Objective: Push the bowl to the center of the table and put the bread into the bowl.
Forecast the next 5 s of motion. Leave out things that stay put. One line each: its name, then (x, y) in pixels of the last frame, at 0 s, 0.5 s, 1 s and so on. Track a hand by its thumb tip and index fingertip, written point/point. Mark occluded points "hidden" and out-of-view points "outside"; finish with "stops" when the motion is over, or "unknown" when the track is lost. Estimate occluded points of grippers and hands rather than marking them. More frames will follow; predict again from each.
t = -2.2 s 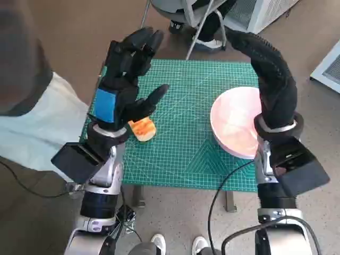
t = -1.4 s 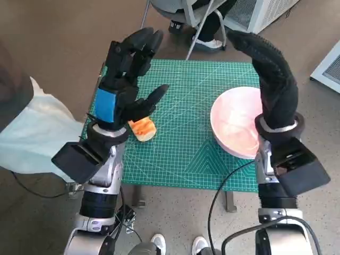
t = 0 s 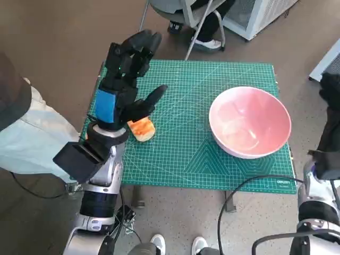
pink bowl: (250, 123) (248, 123) (244, 122) (228, 121) (213, 119) (205, 118) (203, 118) stops
left robot hand: (165, 87)/(159, 35) (160, 88)/(152, 38) (153, 89)/(144, 41) (143, 92)/(134, 45) (134, 95)/(123, 49) (124, 99)/(118, 55) (116, 103)/(116, 62) (115, 111)/(125, 75) (119, 120)/(141, 91) (123, 125)/(147, 101) (126, 127)/(151, 107)
right robot hand: (339, 88)/(327, 75) (324, 101)/(307, 91) (308, 109)/(289, 103) (297, 98)/(277, 92) (285, 87)/(264, 82) (284, 76)/(262, 70) (291, 65)/(267, 56) (287, 66)/(258, 49) (275, 74)/(240, 46) (268, 82)/(234, 51) (266, 87)/(234, 56)

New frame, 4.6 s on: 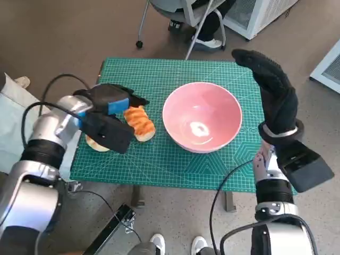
long striped bread: (140, 122) (140, 122) (138, 120) (136, 119) (133, 112) (133, 54) (181, 70) (191, 89) (200, 109) (206, 124) (202, 128)
left robot hand: (123, 126)/(148, 103) (126, 127)/(151, 108) (127, 127)/(151, 111) (128, 127)/(151, 114) (126, 121)/(149, 109) (127, 70)/(154, 47) (173, 86)/(204, 63) (183, 102)/(213, 84) (189, 115)/(218, 99) (172, 114)/(206, 82) (128, 116)/(160, 75)
right robot hand: (267, 84)/(234, 53) (266, 88)/(234, 57) (266, 89)/(234, 59) (266, 90)/(234, 60) (266, 90)/(234, 62) (265, 90)/(234, 61) (265, 91)/(233, 62) (267, 91)/(236, 62) (269, 92)/(239, 62) (271, 93)/(242, 62) (271, 93)/(242, 63)

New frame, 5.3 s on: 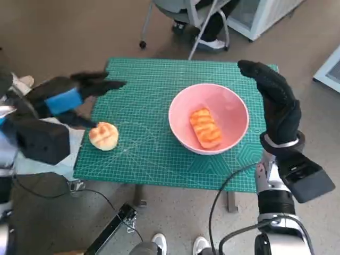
round bread bun: (101, 137) (101, 137) (101, 137) (101, 137) (107, 123) (116, 101) (125, 79) (178, 86) (193, 112) (187, 130) (186, 130)
left robot hand: (96, 125)/(125, 83) (91, 139)/(118, 100) (90, 147)/(115, 114) (94, 149)/(117, 122) (101, 137)/(124, 113) (110, 116)/(133, 92) (118, 96)/(142, 70) (171, 102)/(195, 80) (189, 116)/(218, 94) (193, 113)/(211, 77) (194, 93)/(189, 40)
right robot hand: (270, 93)/(240, 64) (267, 92)/(235, 63) (265, 91)/(232, 63) (265, 92)/(232, 64) (265, 91)/(232, 63) (265, 91)/(232, 62) (265, 90)/(232, 61) (265, 89)/(232, 59) (268, 90)/(236, 60) (274, 88)/(243, 57) (279, 78)/(250, 45)

